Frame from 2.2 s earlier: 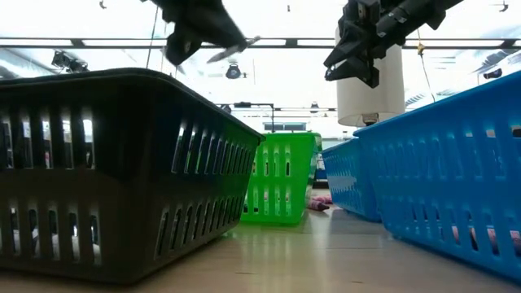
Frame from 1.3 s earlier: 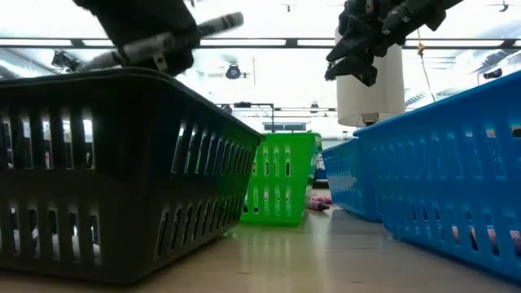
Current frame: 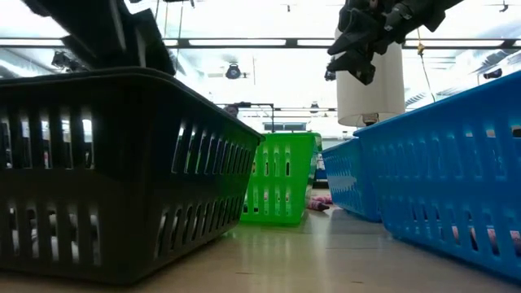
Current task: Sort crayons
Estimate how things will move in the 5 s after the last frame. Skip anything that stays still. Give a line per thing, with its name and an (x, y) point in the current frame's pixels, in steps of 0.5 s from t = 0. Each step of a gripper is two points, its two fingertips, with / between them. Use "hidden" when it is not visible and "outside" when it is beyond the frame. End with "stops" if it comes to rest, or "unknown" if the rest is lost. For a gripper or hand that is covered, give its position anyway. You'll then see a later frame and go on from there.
gray crayon: (57, 228) (58, 232) (60, 235) stops
robot's left gripper: (154, 100)/(137, 71) (180, 132)/(182, 126) (206, 117)/(207, 115) (179, 128)/(180, 127) (153, 169)/(157, 168) (149, 190)/(165, 185) (148, 198)/(164, 195) (137, 203)/(143, 202) (154, 186)/(154, 186) (205, 101)/(205, 100) (199, 101)/(199, 98)

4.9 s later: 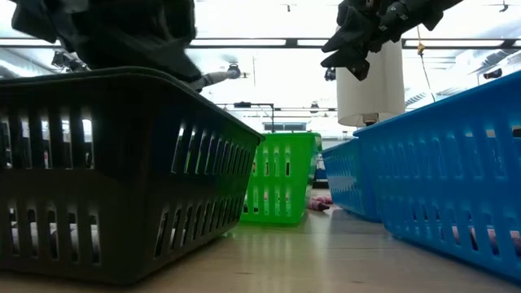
robot's left gripper: (203, 92)/(202, 89) (174, 145)/(169, 136) (211, 120)/(207, 100) (220, 119)/(221, 114) (187, 157)/(194, 153) (174, 181)/(188, 177) (165, 191)/(186, 185) (171, 182)/(192, 178) (183, 194)/(197, 193) (169, 201)/(177, 201) (169, 196)/(170, 196)

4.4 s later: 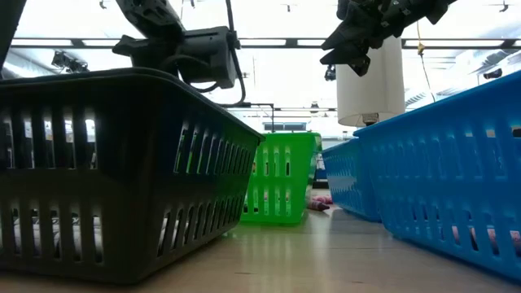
gray crayon: hidden hidden hidden hidden (184, 55) (150, 63) hidden hidden hidden hidden hidden
robot's left gripper: (171, 199)/(183, 199) (171, 199)/(172, 199) (200, 162)/(201, 162) (199, 141)/(200, 140) (223, 63)/(223, 61) (195, 76)/(193, 73) (170, 109)/(158, 97) (216, 80)/(211, 69) (208, 148)/(217, 144) (191, 176)/(209, 172) (180, 191)/(199, 188)
robot's right gripper: (322, 48)/(321, 62) (322, 48)/(321, 61) (323, 48)/(321, 61) (323, 48)/(321, 62) (323, 48)/(321, 62) (323, 46)/(321, 60) (323, 46)/(320, 60) (323, 48)/(321, 61) (322, 57)/(321, 68) (316, 48)/(315, 60) (313, 43)/(312, 55)

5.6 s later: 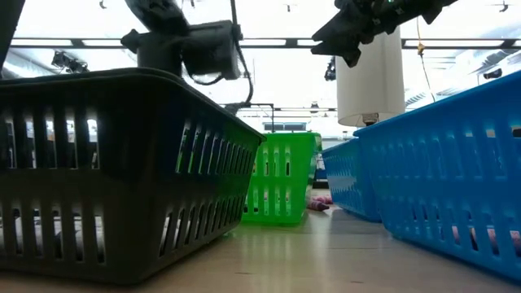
gray crayon: hidden hidden hidden (184, 79) (155, 73) (95, 166) (65, 221) stops
robot's left gripper: (159, 199)/(175, 199) (134, 210)/(143, 212) (151, 186)/(151, 186) (205, 98)/(205, 98) (172, 100)/(171, 97) (147, 60)/(128, 13) (199, 109)/(198, 94) (206, 141)/(203, 132) (212, 136)/(215, 128) (198, 142)/(201, 139) (190, 146)/(192, 144)
robot's right gripper: (313, 40)/(312, 52) (313, 40)/(312, 52) (313, 40)/(312, 52) (319, 51)/(318, 63) (315, 50)/(312, 62) (313, 51)/(311, 63) (302, 90)/(302, 102) (304, 113)/(304, 126) (269, 146)/(271, 153) (245, 175)/(251, 179) (245, 190)/(252, 192)

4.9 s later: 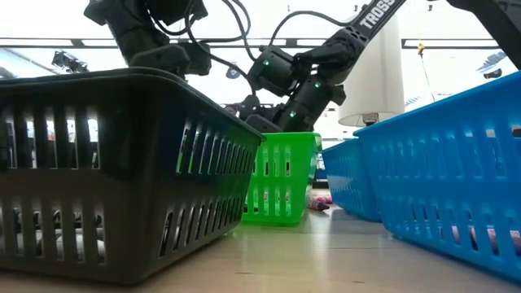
pink crayon: (316, 200) (316, 200) (316, 200) (316, 200) (316, 200) (316, 200) (316, 200) (313, 194) (294, 155) (275, 114) (307, 98)
robot's left gripper: (190, 146)/(192, 144) (191, 145)/(193, 144) (192, 145)/(194, 143) (165, 144)/(164, 144) (139, 130)/(135, 132) (141, 107)/(138, 106) (140, 101)/(138, 99) (160, 89)/(159, 85) (188, 67)/(192, 59) (199, 61)/(205, 53) (209, 51)/(211, 47)
robot's right gripper: (244, 189)/(251, 192) (264, 193)/(270, 194) (282, 183)/(280, 183) (303, 179)/(291, 182) (307, 187)/(294, 187) (299, 187)/(287, 186) (306, 201)/(295, 199) (302, 198)/(300, 198) (281, 162)/(279, 162) (266, 104)/(265, 106) (290, 97)/(291, 99)

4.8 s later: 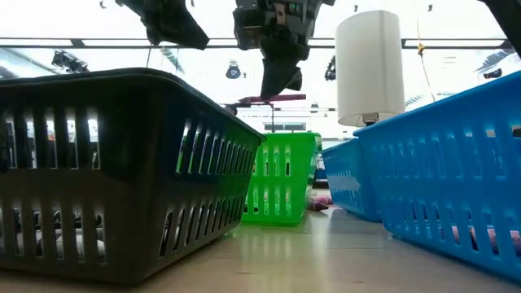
pink crayon: (273, 98) (358, 97) hidden hidden hidden hidden hidden hidden hidden hidden hidden
robot's left gripper: (208, 52)/(211, 47) (214, 45)/(215, 41) (221, 35)/(220, 29) (221, 15)/(216, 5) (213, 32)/(206, 23) (211, 68)/(209, 56) (207, 86)/(206, 73) (191, 115)/(192, 103) (173, 131)/(176, 118) (160, 138)/(165, 123) (186, 124)/(196, 109)
robot's right gripper: (268, 97)/(268, 100) (352, 101)/(353, 103) (399, 123)/(400, 126) (385, 139)/(387, 147) (392, 92)/(396, 107) (336, 32)/(339, 48) (276, 52)/(283, 65) (255, 83)/(262, 92) (241, 93)/(253, 109) (237, 94)/(246, 109) (260, 91)/(259, 104)

